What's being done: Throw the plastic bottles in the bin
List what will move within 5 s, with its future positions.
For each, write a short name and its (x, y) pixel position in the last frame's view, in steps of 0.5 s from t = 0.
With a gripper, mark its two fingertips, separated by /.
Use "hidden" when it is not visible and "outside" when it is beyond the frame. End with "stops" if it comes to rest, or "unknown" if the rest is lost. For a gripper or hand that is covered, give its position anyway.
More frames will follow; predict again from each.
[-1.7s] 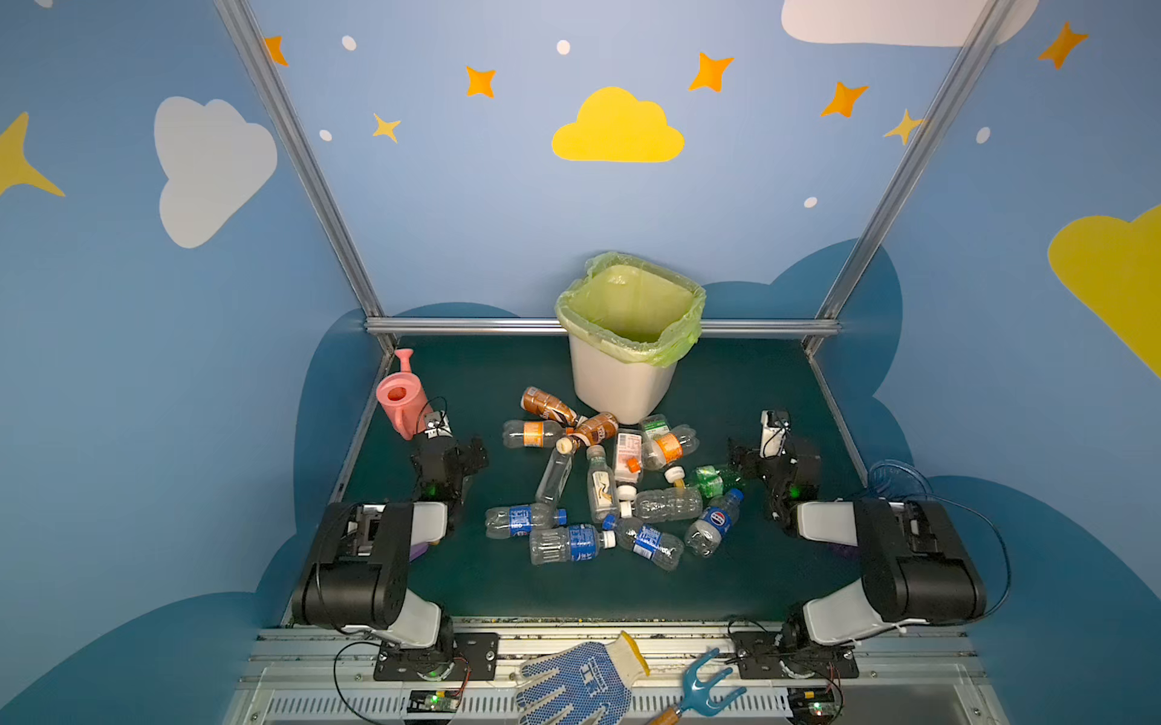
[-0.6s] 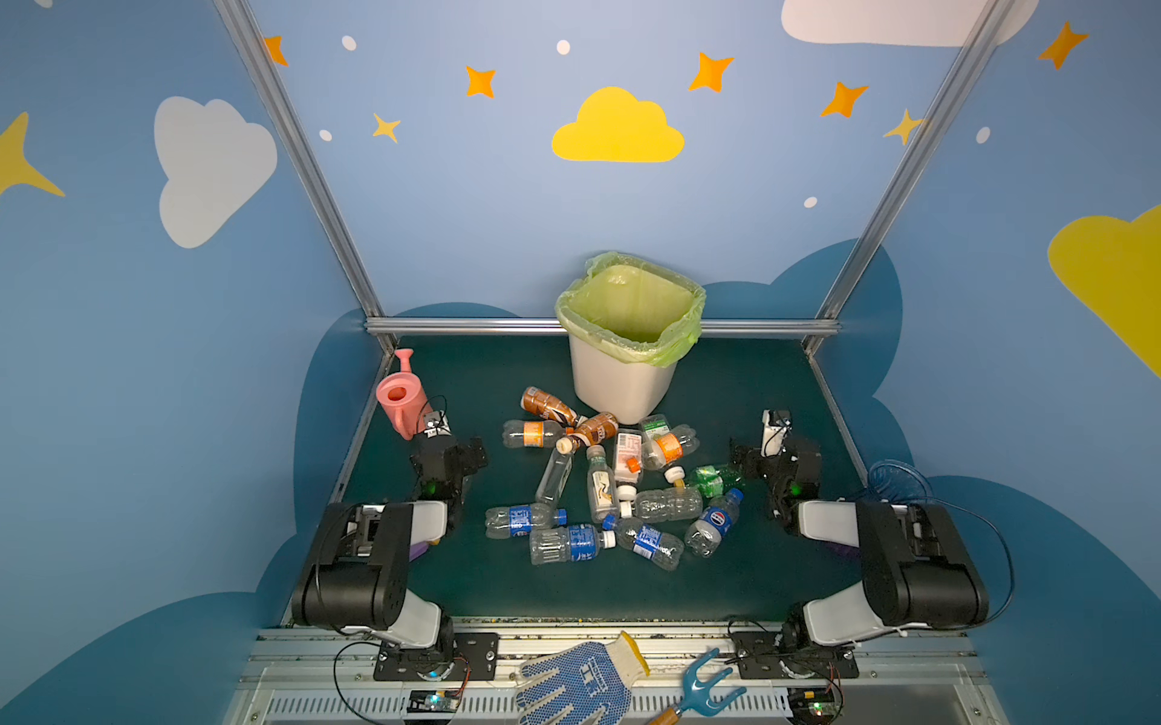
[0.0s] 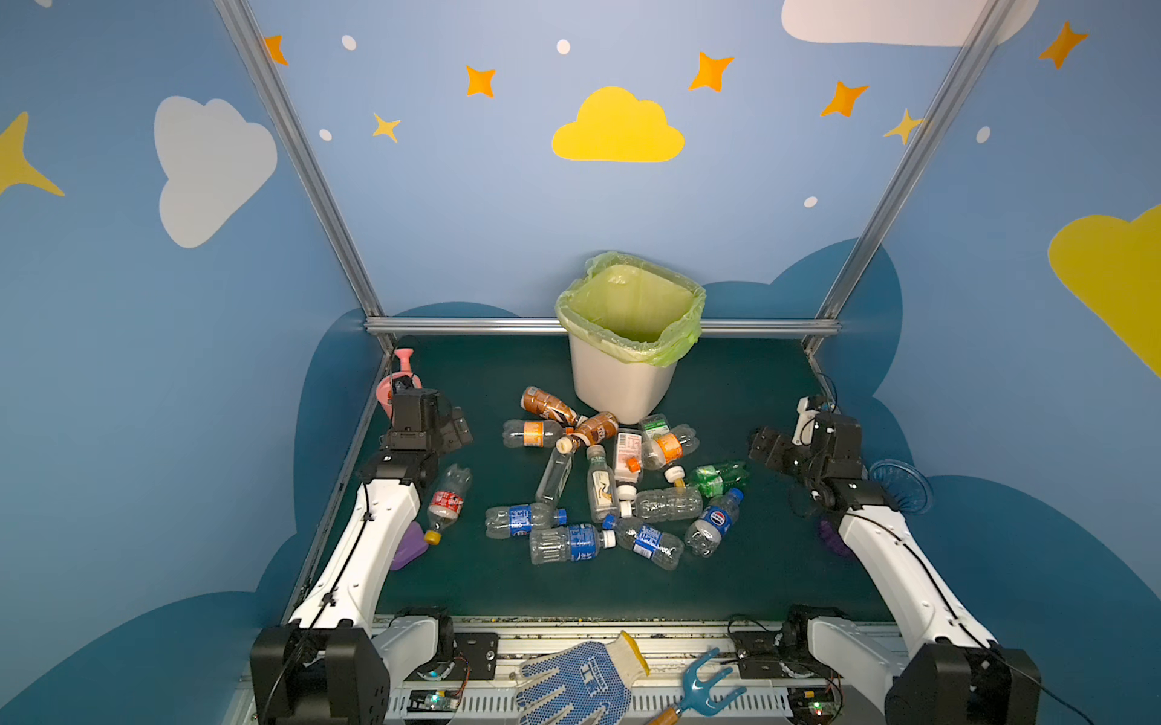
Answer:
red-label bottle with yellow cap: (446, 502) (452, 504) (459, 505) (467, 502) (458, 401) hidden hidden hidden hidden hidden hidden
left gripper: (459, 408)/(472, 439) (452, 452)/(479, 464) (445, 489)/(484, 484) (445, 489)/(484, 482) (448, 369)/(468, 389) (475, 282)/(481, 325) (517, 270)/(521, 320) (559, 257)/(561, 315) (499, 405)/(510, 435) (491, 441)/(499, 470) (485, 443)/(496, 472)
right gripper: (758, 428)/(747, 455) (760, 441)/(748, 467) (763, 451)/(750, 477) (768, 452)/(755, 478) (770, 449)/(758, 475) (767, 441)/(755, 468) (761, 434)/(749, 460) (755, 426)/(744, 451) (708, 423)/(714, 455) (681, 421)/(697, 457) (672, 422)/(690, 459)

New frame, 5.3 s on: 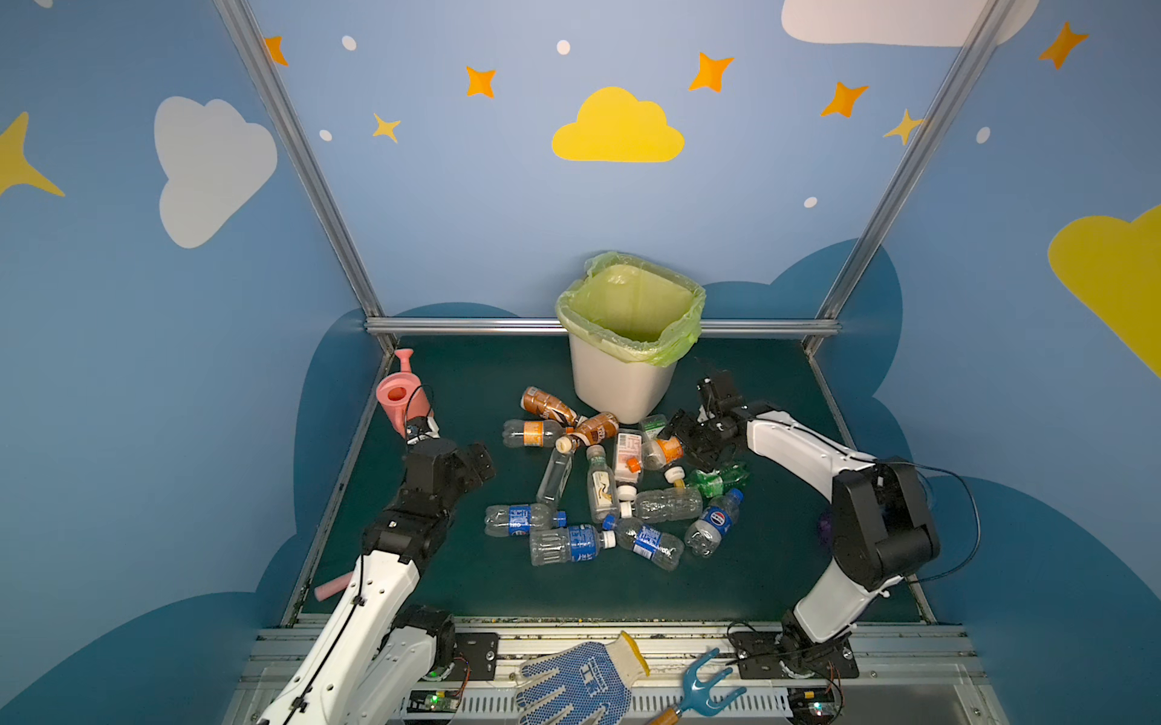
orange-label bottle with orange cap: (668, 449) (671, 448) (689, 430) (757, 348) (775, 237) hidden hidden hidden hidden hidden hidden
left gripper: (483, 444)/(493, 473) (480, 444)/(492, 473) (478, 444)/(491, 473) (476, 444)/(490, 472) (475, 446)/(490, 471) (470, 453)/(484, 477) (468, 466)/(484, 489) (484, 483)/(495, 506) stops
right gripper: (669, 422)/(689, 460) (671, 425)/(691, 457) (683, 412)/(704, 440) (752, 331)/(770, 366) (769, 219)/(786, 266) (675, 270)/(691, 299) (737, 335)/(746, 366) (747, 467)/(740, 494) (726, 509)/(739, 539) (715, 508)/(735, 536) (718, 504)/(738, 531)

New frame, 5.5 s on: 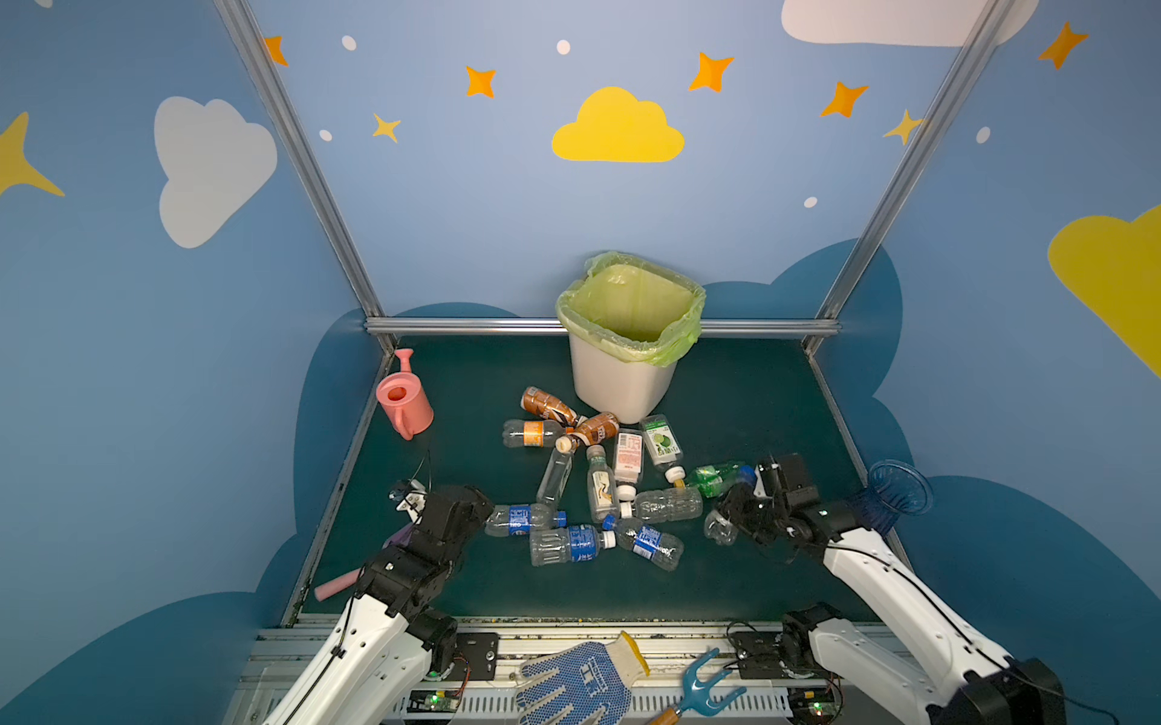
Pepsi bottle with blue cap: (731, 507) (740, 366) (622, 297) hidden hidden hidden hidden hidden hidden hidden hidden
left gripper: (481, 489)/(493, 509) (476, 489)/(491, 510) (473, 489)/(488, 511) (479, 494)/(492, 517) (503, 500)/(511, 528) (521, 504)/(522, 536) (521, 505)/(518, 538) (519, 506)/(514, 538) (516, 505)/(510, 537) (514, 503)/(505, 535) (502, 504)/(492, 534)
right gripper: (720, 500)/(740, 526) (734, 356)/(752, 387) (640, 268)/(651, 288) (716, 278)/(727, 315) (748, 370)/(744, 400) (770, 427)/(757, 453) (775, 434)/(761, 457) (779, 438)/(766, 461) (785, 440)/(773, 465) (790, 445)/(777, 468) (793, 448)/(781, 470)

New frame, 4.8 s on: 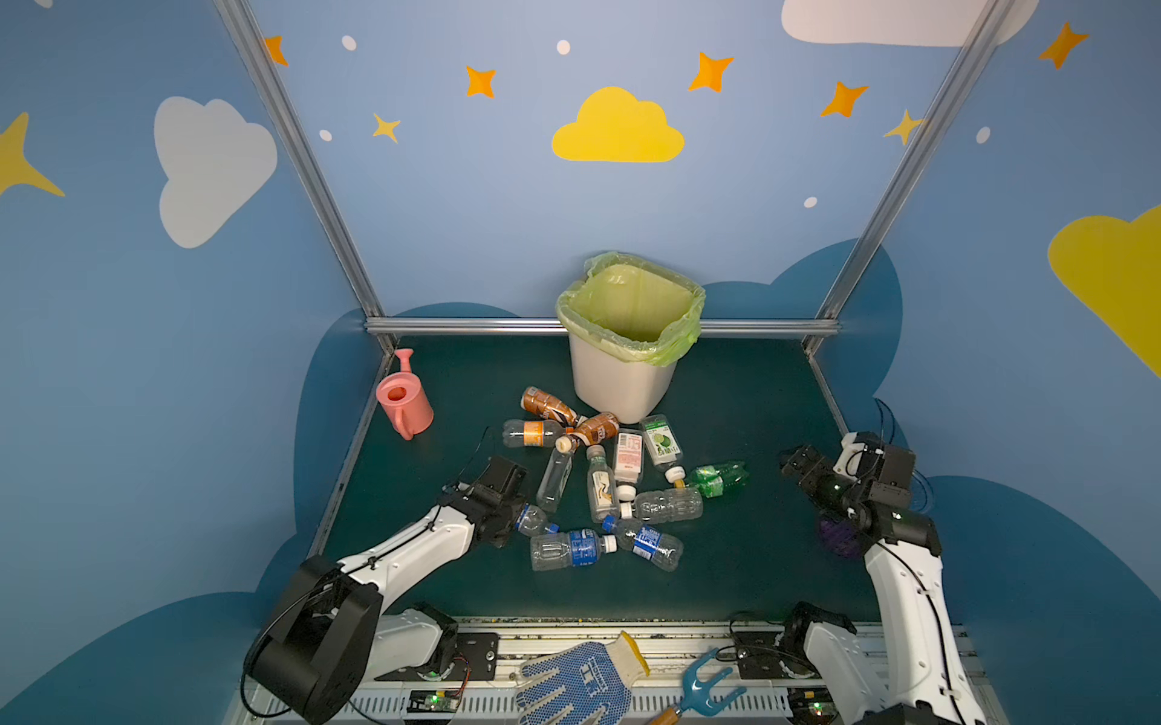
blue-label water bottle with blue cap: (519, 517) (490, 522) (442, 378) (547, 310) hidden hidden hidden hidden hidden hidden hidden
left gripper: (513, 502)/(502, 533) (484, 507)/(475, 536) (435, 353)/(436, 393) (530, 256)/(548, 275) (593, 221)/(606, 254) (541, 297)/(547, 338) (490, 409)/(503, 441) (475, 446)/(490, 475) (471, 449)/(487, 478) stops
right gripper: (793, 448)/(780, 469) (795, 449)/(782, 471) (795, 449)/(782, 471) (795, 448)/(782, 470) (792, 453)/(780, 476) (758, 468)/(765, 499) (730, 458)/(748, 500) (720, 444)/(745, 491) (714, 435)/(744, 478) (708, 431)/(743, 472) (700, 438)/(738, 477)

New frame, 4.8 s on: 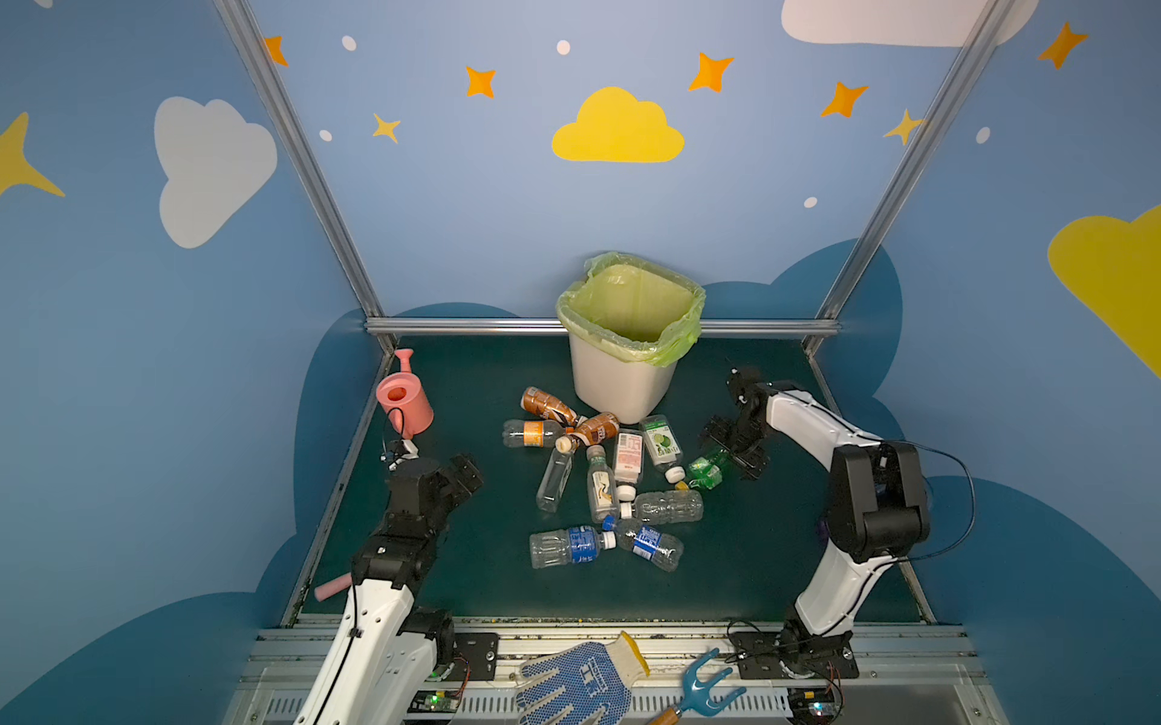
green bottle with yellow cap: (709, 469) (711, 471) (717, 475) (756, 393) (787, 244) (671, 300) hidden hidden hidden hidden hidden
left gripper: (468, 455)/(484, 484) (468, 455)/(484, 484) (468, 453)/(484, 482) (467, 461)/(481, 484) (465, 465)/(479, 487) (460, 466)/(475, 490) (471, 476)/(485, 506) (526, 506)/(533, 535) (582, 533)/(575, 569) (592, 538)/(578, 584) (586, 538)/(574, 585)
right gripper: (704, 433)/(742, 477) (695, 444)/(733, 478) (708, 449)/(738, 471) (759, 371)/(781, 400) (790, 222)/(809, 267) (728, 216)/(746, 253) (711, 266)/(728, 298) (758, 376)/(755, 402) (769, 450)/(761, 471) (772, 457)/(767, 477) (774, 457)/(771, 477)

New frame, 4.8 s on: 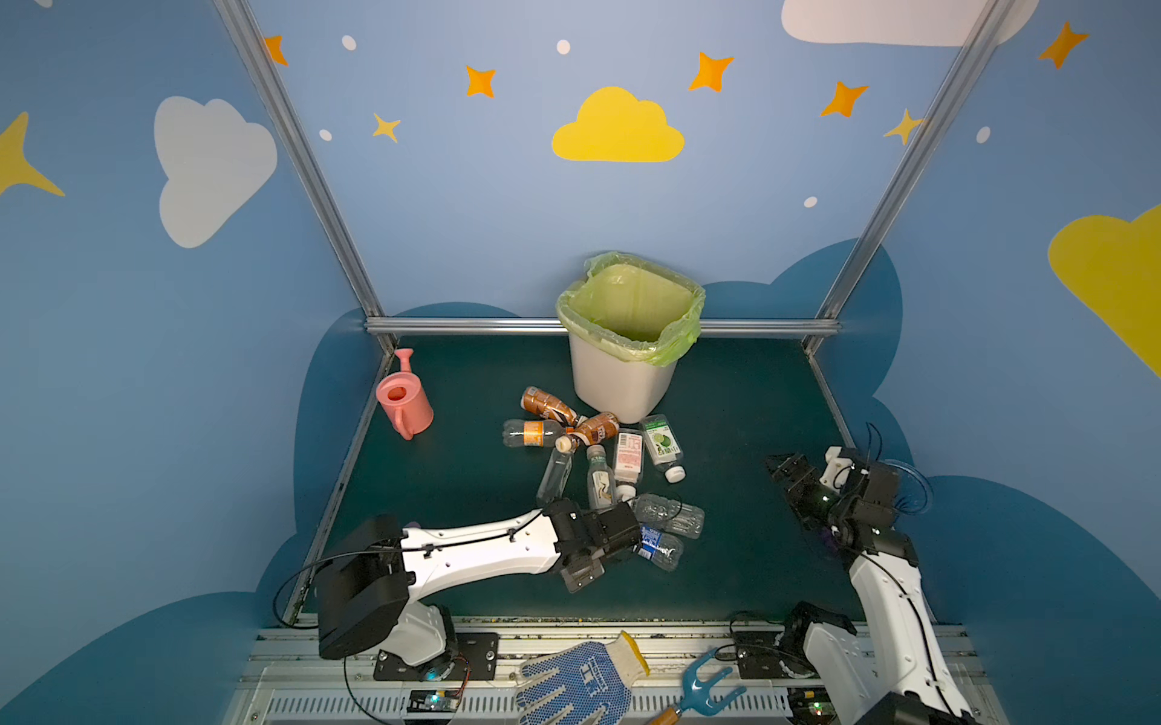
blue-label bottle with white cap: hidden (571, 549) hidden hidden (657, 304) hidden hidden hidden hidden hidden hidden
left gripper: (588, 538)/(575, 587) (583, 537)/(572, 581) (576, 532)/(567, 572) (603, 451)/(593, 491) (646, 333)/(637, 373) (636, 272)/(625, 325) (584, 304)/(575, 362) (519, 448)/(526, 478) (506, 475)/(515, 507) (499, 492)/(508, 525) (498, 492)/(507, 526)
right gripper: (773, 457)/(769, 477) (775, 457)/(773, 477) (780, 453)/(778, 474) (781, 443)/(784, 472) (780, 431)/(789, 470) (781, 430)/(791, 473) (768, 448)/(780, 488) (726, 488)/(746, 524) (666, 512)/(680, 549) (630, 531)/(635, 567) (632, 540)/(623, 574)

